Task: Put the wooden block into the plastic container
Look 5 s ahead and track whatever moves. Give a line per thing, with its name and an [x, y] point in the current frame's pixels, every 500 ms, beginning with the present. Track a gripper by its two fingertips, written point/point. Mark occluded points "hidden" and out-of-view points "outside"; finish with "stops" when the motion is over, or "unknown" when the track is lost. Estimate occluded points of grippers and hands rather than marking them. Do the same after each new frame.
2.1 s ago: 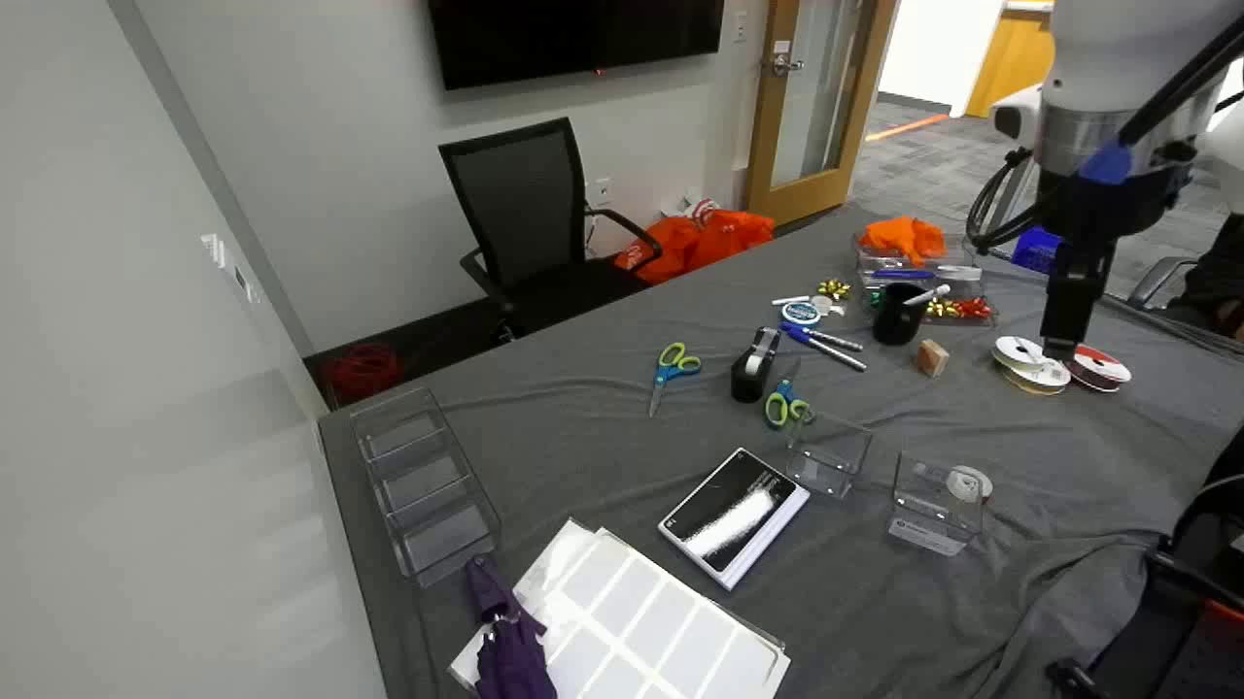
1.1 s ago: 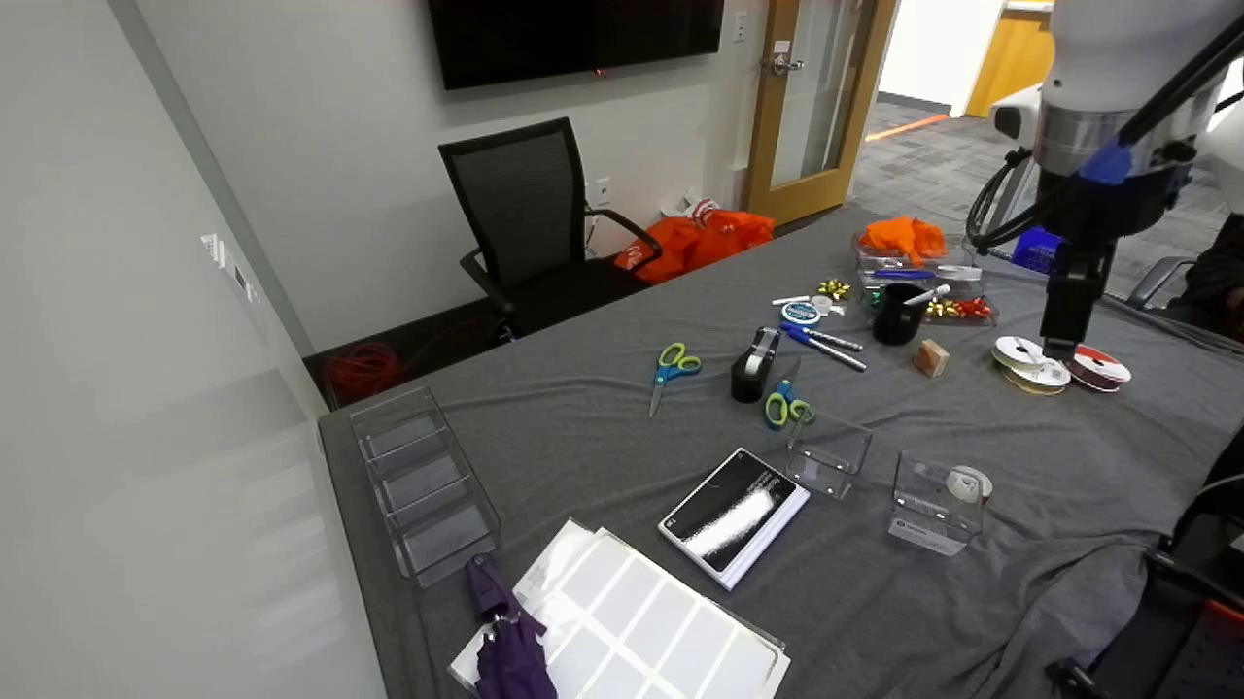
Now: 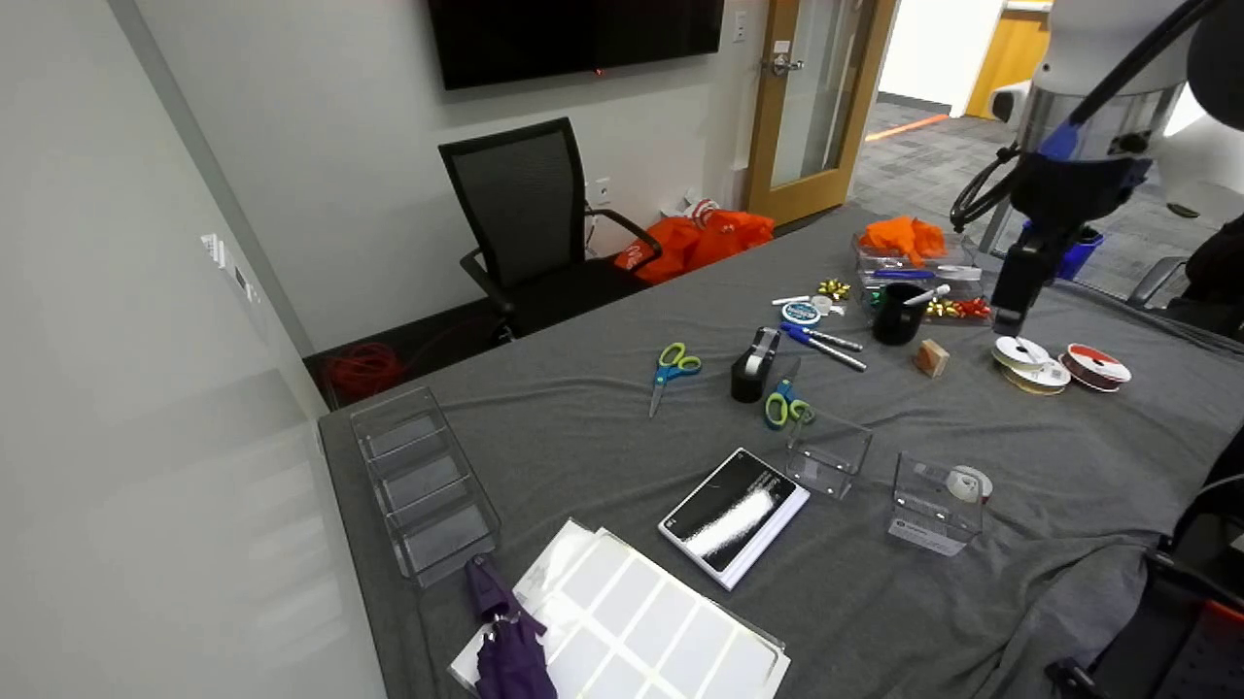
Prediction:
gripper: [1036, 280]/[1007, 326] [981, 276]/[938, 304] [972, 276]/[928, 302] [971, 277]/[927, 301] [966, 289]/[923, 302] [947, 310]/[905, 314] [945, 314]/[907, 318] [959, 309]/[923, 324] [960, 309]/[924, 325] [958, 325]/[919, 337] [947, 343]/[905, 351]

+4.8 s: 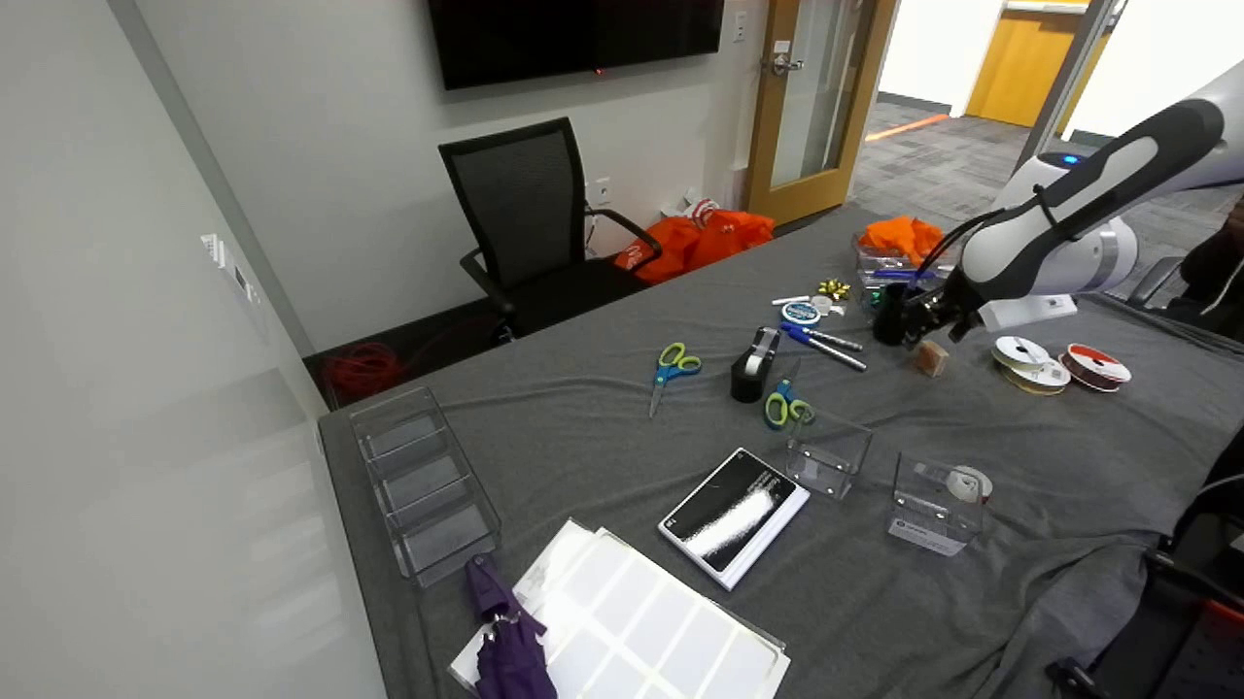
gripper: [952, 337]/[910, 346] [943, 348]/[902, 355] [931, 341]/[906, 345] [935, 340]/[903, 346] [940, 343]/[899, 351] [934, 341]/[892, 348] [926, 340]/[886, 347] [935, 333]/[894, 339] [943, 333]/[903, 338] [935, 346]/[899, 351] [922, 355]/[907, 357]

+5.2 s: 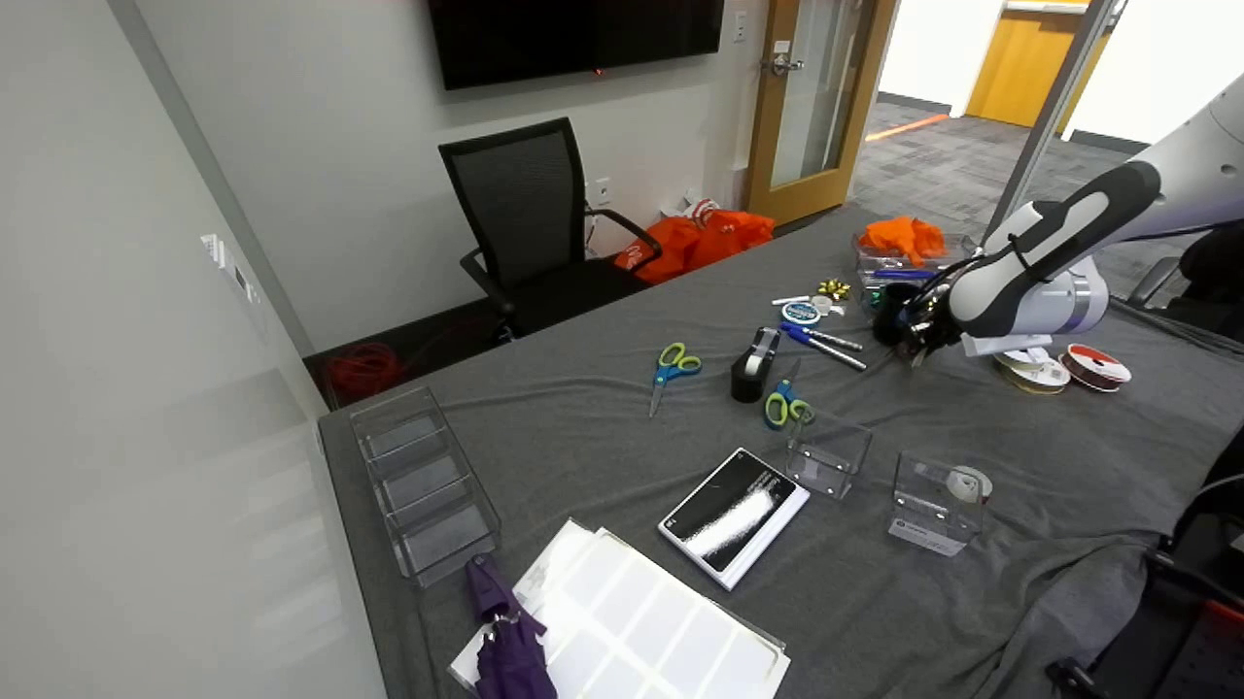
wooden block: [910, 351] [910, 345] [907, 335] [898, 340] [888, 357] [870, 396] [857, 418] [857, 423] [851, 441] [844, 459] [840, 472]
gripper: [922, 354]/[910, 355] [921, 348]/[909, 350] [923, 336]/[912, 340] [907, 347]/[901, 354] [908, 348]/[902, 356] [879, 396]/[878, 407] [865, 414]/[866, 426] [866, 420]/[866, 432] [859, 427]/[858, 440] [865, 418]/[861, 451] [856, 408]/[852, 448]

